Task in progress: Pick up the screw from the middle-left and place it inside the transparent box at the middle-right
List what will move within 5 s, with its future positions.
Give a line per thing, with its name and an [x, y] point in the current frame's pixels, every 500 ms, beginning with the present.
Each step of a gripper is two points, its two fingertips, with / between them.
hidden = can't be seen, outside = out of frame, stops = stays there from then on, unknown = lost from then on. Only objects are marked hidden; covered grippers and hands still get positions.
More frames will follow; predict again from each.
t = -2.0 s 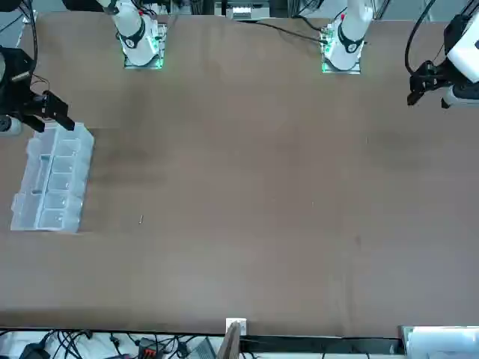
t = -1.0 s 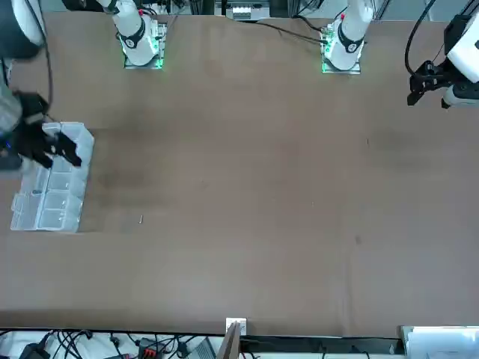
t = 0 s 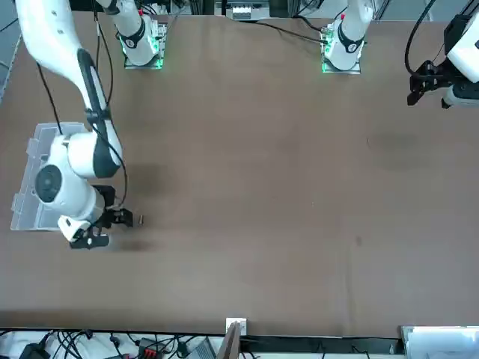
left gripper: [132, 226]/[108, 227] [144, 228]/[123, 229] [145, 226]/[126, 227] [146, 225]/[130, 225] [147, 223]/[133, 223] [147, 223]/[133, 223] [146, 222]/[135, 223] [147, 223]/[135, 223] [146, 223]/[135, 223] [146, 223]/[136, 223] [141, 225]/[137, 225]

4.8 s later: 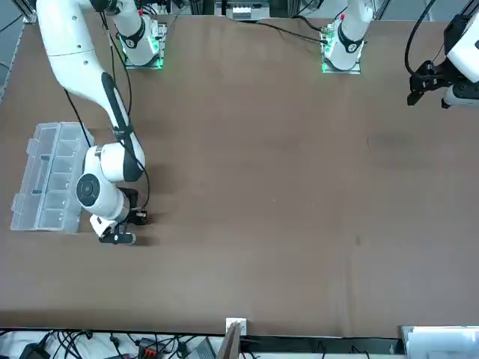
left gripper: [144, 224]/[139, 224] [138, 227]/[134, 227] [103, 207]/[99, 208] [67, 188]/[64, 189] [61, 179]/[58, 181] [59, 176]/[55, 178] [59, 179]/[52, 182] [60, 180]/[49, 184] [57, 180]/[39, 188] [43, 175]/[19, 185] [45, 158]/[17, 166]

